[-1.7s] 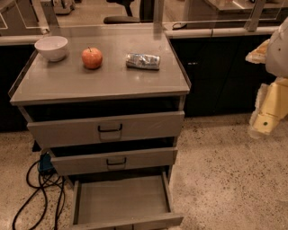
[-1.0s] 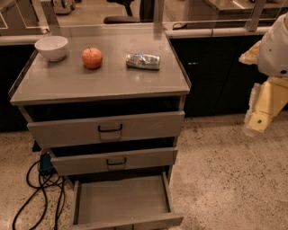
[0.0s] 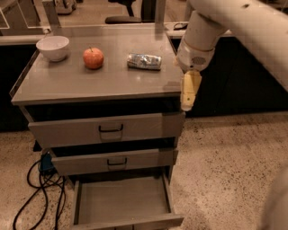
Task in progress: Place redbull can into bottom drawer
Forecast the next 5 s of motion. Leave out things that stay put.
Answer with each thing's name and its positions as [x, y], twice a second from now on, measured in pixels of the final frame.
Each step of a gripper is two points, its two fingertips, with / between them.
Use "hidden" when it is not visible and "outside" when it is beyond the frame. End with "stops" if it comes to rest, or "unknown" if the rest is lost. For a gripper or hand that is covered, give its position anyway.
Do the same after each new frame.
yellow-fingered robot gripper: [185, 109]/[174, 63] [174, 98]/[162, 54] [169, 94]/[156, 52] [158, 90]/[143, 53] [151, 87]/[136, 52] [147, 85]/[132, 50] [142, 84]/[128, 49] [138, 84]/[125, 49] [135, 81]/[124, 52] [132, 78]/[124, 57] [129, 73]/[124, 61]

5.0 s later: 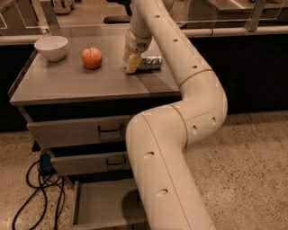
silver redbull can: [144, 63] [146, 61] [148, 59] [160, 46] [182, 34] [196, 27] [201, 30] [211, 48] [215, 96] [214, 105] [210, 120]
yellow-fingered robot gripper: [129, 73]/[124, 61] [130, 70]/[125, 57] [130, 67]/[126, 54] [137, 51]/[135, 38] [153, 32]/[153, 22] [164, 20]/[164, 11] [169, 24]/[168, 15] [176, 42]/[177, 28] [180, 89]/[184, 69] [179, 98]/[184, 79] [176, 114]/[180, 94]

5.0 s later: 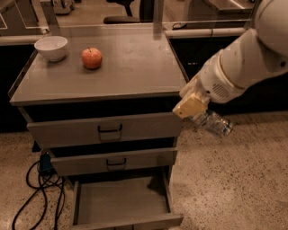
silver redbull can: [210, 120] [189, 156] [175, 180] [169, 189] [174, 182] [171, 180] [169, 177] [170, 181] [169, 183] [164, 185] [158, 186]
yellow-fingered robot gripper: [176, 114]/[180, 94] [159, 149]/[164, 130] [148, 173]/[153, 155] [146, 183]/[151, 166] [155, 177]/[159, 162] [155, 174]/[159, 160] [154, 172]/[158, 159] [158, 174]/[162, 162] [159, 177]/[163, 165] [157, 179]/[160, 168] [152, 180]/[155, 169]

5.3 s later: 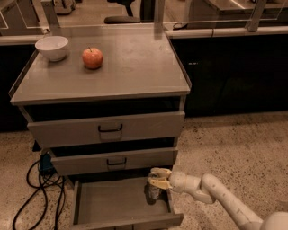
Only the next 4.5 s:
silver redbull can: [154, 186] [150, 189] [148, 191] [152, 192] [156, 195] [155, 198] [151, 200] [147, 199] stops
yellow-fingered robot gripper: [148, 181]/[151, 170] [146, 182]/[149, 172] [145, 184]/[147, 174] [146, 185]/[148, 176] [148, 189]/[150, 179] [146, 193]/[148, 183] [142, 196]/[144, 186] [138, 195]/[140, 186] stops

